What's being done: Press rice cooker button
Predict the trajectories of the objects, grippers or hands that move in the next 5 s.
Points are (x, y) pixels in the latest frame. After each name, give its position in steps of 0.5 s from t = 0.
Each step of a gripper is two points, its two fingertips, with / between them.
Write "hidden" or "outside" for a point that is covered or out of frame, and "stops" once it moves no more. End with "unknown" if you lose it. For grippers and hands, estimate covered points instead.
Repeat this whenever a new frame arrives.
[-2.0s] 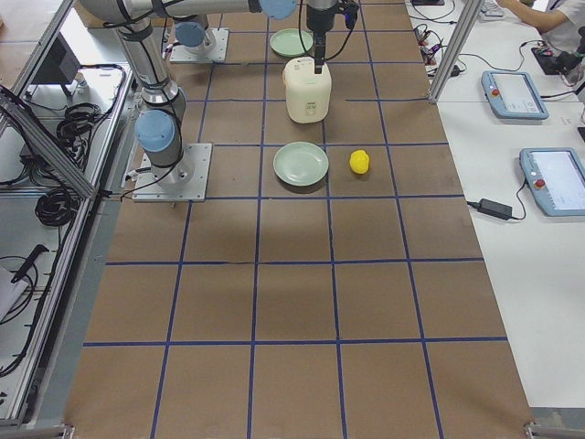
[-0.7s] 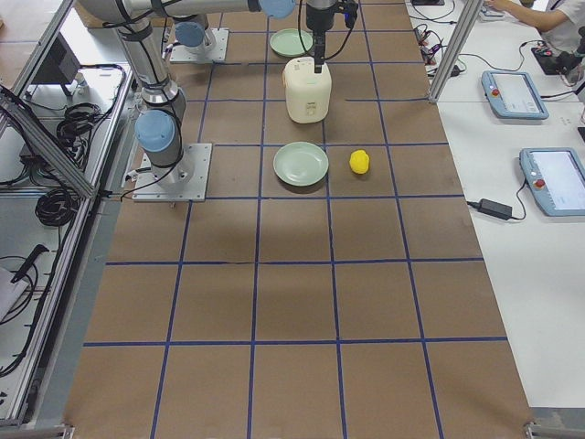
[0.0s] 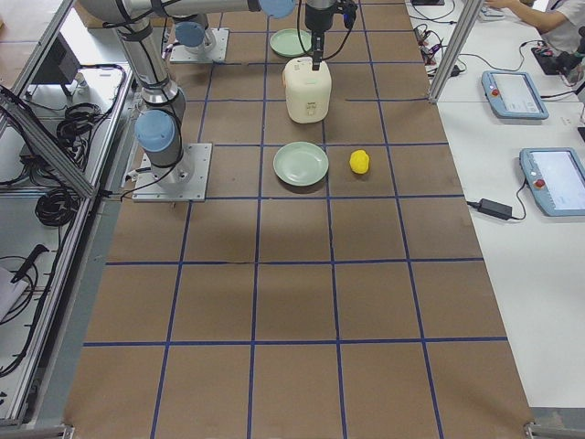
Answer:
robot's right gripper: (316, 62)/(316, 70) (316, 58)/(316, 58) (316, 63)/(316, 63) (313, 76)/(313, 76) (312, 80)/(312, 80) (311, 80)/(311, 80) (312, 81)/(312, 81) (311, 82)/(311, 82) (312, 81)/(312, 81) (315, 59)/(316, 61) (316, 46)/(317, 53)

